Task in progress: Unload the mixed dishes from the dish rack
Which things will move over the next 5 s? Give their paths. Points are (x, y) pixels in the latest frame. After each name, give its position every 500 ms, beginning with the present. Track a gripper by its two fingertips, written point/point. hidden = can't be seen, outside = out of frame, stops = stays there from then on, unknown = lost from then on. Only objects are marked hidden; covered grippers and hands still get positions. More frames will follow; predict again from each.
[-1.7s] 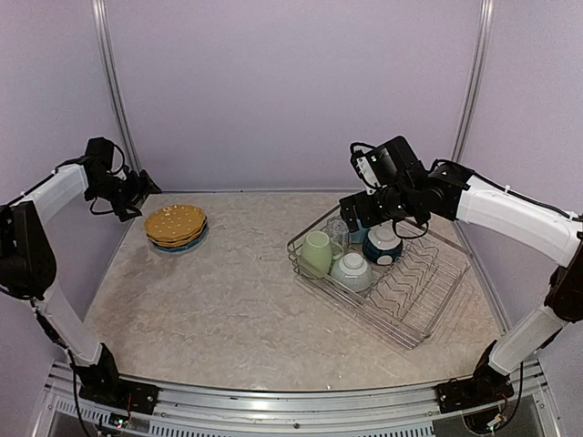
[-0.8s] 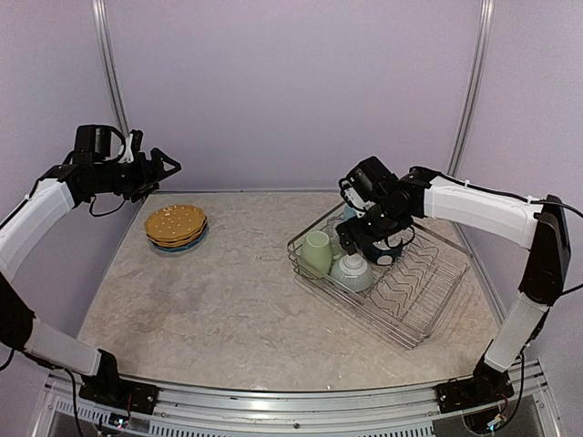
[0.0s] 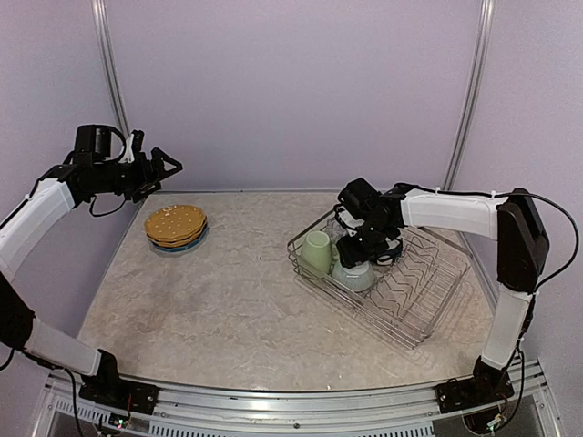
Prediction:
pale green bowl: (353, 274) (354, 275) (355, 276) (355, 271) (354, 259) (353, 247) (346, 235) (337, 224) (318, 226) (272, 232) (211, 246)
robot's left gripper: (161, 184)/(181, 167) (162, 186)/(182, 168) (162, 187)/(183, 169) (164, 188)/(185, 171) (170, 191)/(192, 174) (215, 203)/(232, 179) (296, 228)/(308, 199) (333, 221)/(337, 201) (334, 203)/(334, 200) (285, 201)/(286, 198) (225, 232)/(228, 230)
robot's right gripper: (344, 264)/(363, 257) (344, 263)/(362, 257) (345, 267)/(365, 260) (349, 267)/(364, 262) (353, 264)/(368, 259) (354, 242)/(369, 240) (358, 216)/(372, 218) (348, 209)/(359, 213) (342, 209)/(352, 212) (336, 204)/(351, 206) (340, 220)/(366, 218)

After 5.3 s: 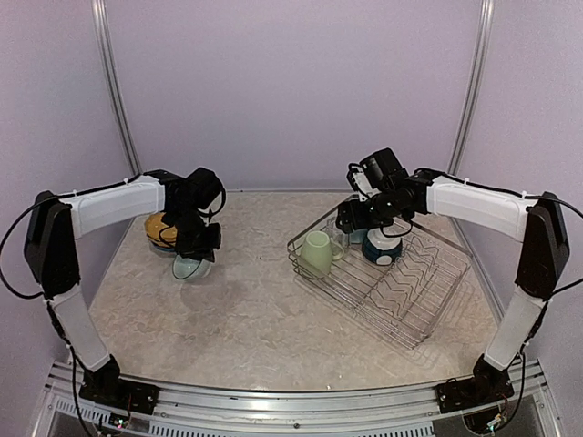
clear drinking glass: (336, 237) (336, 237) (336, 237) (336, 237) (339, 236) (343, 235) (345, 232) (338, 219) (321, 203) (304, 193) (284, 204)
robot's left gripper: (209, 261)/(212, 260) (208, 270)/(212, 270) (204, 270)/(218, 270) (200, 261)/(222, 260) (197, 244)/(225, 243) (194, 233)/(226, 229) (207, 228)/(239, 219) (241, 219)/(263, 196) (282, 213)/(290, 181) (298, 200)/(298, 184) (288, 202)/(288, 201)
robot's right gripper: (337, 225)/(364, 221) (334, 226)/(360, 222) (330, 227)/(357, 223) (327, 228)/(353, 224) (325, 230)/(351, 225) (326, 229)/(348, 225) (339, 224)/(361, 220) (344, 203)/(365, 204) (327, 179)/(340, 187) (317, 179)/(326, 188) (317, 199)/(328, 203)

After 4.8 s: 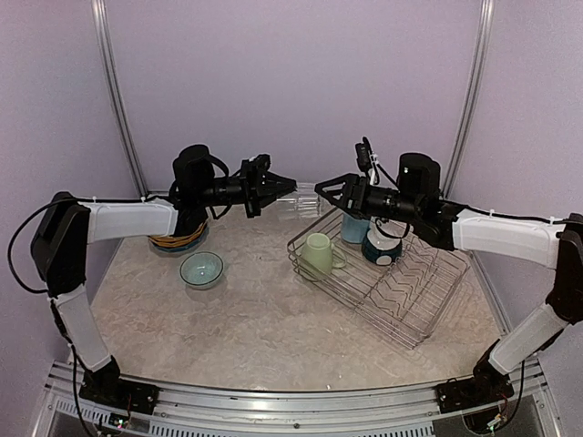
clear drinking glass: (298, 200) (267, 209) (247, 233) (239, 248) (236, 250) stops
light green mug: (318, 257) (318, 257) (318, 257) (318, 256) (318, 254) (318, 253) (321, 248) (323, 224) (316, 200) (298, 193) (288, 191)
robot's left gripper: (295, 187)/(295, 186) (266, 200)/(267, 199) (251, 214)/(252, 213) (247, 244)/(249, 244) (243, 251)/(253, 250) (242, 247)/(262, 245) (240, 220)/(262, 215) (244, 216)/(269, 205) (270, 210)/(285, 185) (282, 198)/(287, 173) (278, 189)/(279, 179)
robot's right gripper: (316, 188)/(326, 196) (324, 216)/(345, 216) (342, 248)/(360, 240) (338, 264)/(348, 256) (333, 263)/(342, 255) (332, 262)/(337, 258) (339, 262)/(341, 261) (339, 238)/(341, 237) (329, 210)/(331, 211) (305, 209)/(306, 210) (292, 214)/(293, 215)

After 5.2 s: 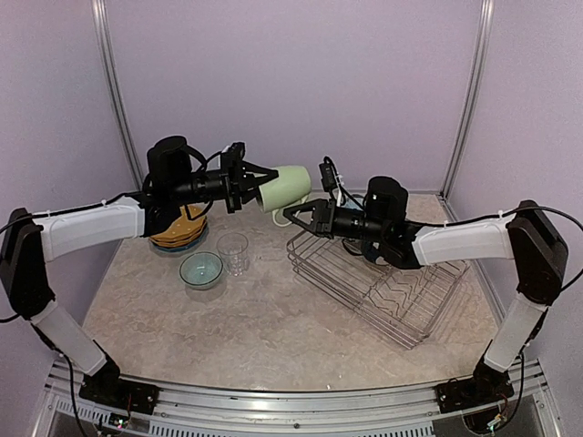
light green mug: (285, 190) (227, 214) (161, 243) (134, 272) (141, 286) stops
light blue mug: (356, 220) (356, 220) (356, 220) (356, 220) (356, 220) (356, 220) (356, 220) (352, 210) (343, 190) (340, 225) (339, 259)
dark teal and white bowl: (382, 246) (382, 246) (382, 246) (382, 246) (382, 246) (381, 247) (381, 249) (380, 249) (380, 249) (371, 241) (363, 233)
robot's left gripper: (275, 179)/(275, 175) (224, 194)/(225, 192) (165, 230)/(167, 228) (145, 261)/(147, 260) (153, 278)/(155, 276) (151, 280)/(161, 276) (141, 259)/(162, 247) (166, 227)/(191, 210) (227, 197)/(240, 171) (262, 205)/(275, 180) (252, 211)/(267, 188)
robot's right gripper: (286, 212)/(288, 213) (286, 212)/(302, 213) (325, 208)/(353, 203) (349, 202)/(381, 197) (345, 209)/(375, 203) (344, 215)/(374, 209) (346, 214)/(369, 209) (349, 201)/(373, 197) (346, 169)/(365, 176) (336, 168)/(336, 168) (343, 219)/(368, 224)

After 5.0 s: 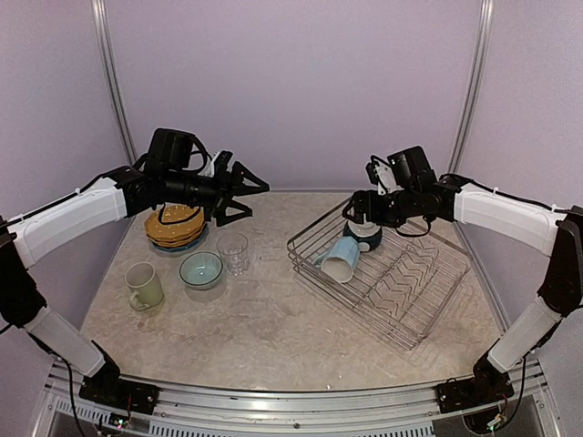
light blue mug: (339, 259) (339, 259) (339, 260) (346, 243) (336, 227) (317, 214) (309, 213) (288, 230) (246, 275) (227, 304) (225, 306)
robot's left gripper: (252, 211)/(268, 188) (251, 213)/(267, 191) (241, 209)/(257, 188) (244, 211)/(261, 193) (286, 218)/(311, 213) (290, 220)/(307, 208) (294, 217)/(296, 216) (254, 220)/(255, 220) (221, 282)/(222, 282) (208, 303)/(209, 303) (186, 295)/(225, 285)
robot's right gripper: (343, 214)/(368, 218) (332, 240)/(361, 256) (329, 249)/(351, 264) (344, 235)/(364, 254) (331, 203)/(343, 230) (314, 192)/(319, 223) (313, 187)/(316, 218) (318, 189)/(335, 220) (368, 203)/(394, 224) (362, 222)/(387, 243) (358, 226)/(381, 248)

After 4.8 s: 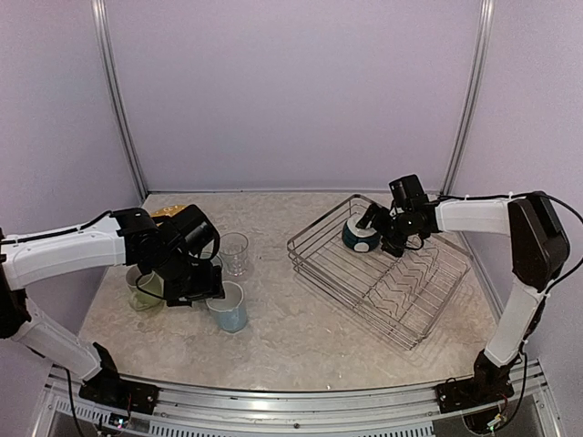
robot's left gripper: (192, 302)/(224, 295) (175, 244)/(207, 221) (161, 184)/(178, 147) (168, 183)/(181, 145) (145, 180)/(151, 141) (144, 178)/(138, 137) (147, 175)/(138, 134) (141, 184)/(146, 146) (158, 221)/(182, 196) (156, 228)/(185, 210) (151, 219)/(181, 201)
robot's right gripper: (359, 225)/(382, 247) (357, 227)/(379, 250) (357, 224)/(377, 249) (366, 223)/(386, 247) (366, 221)/(385, 245) (364, 219)/(384, 243) stops

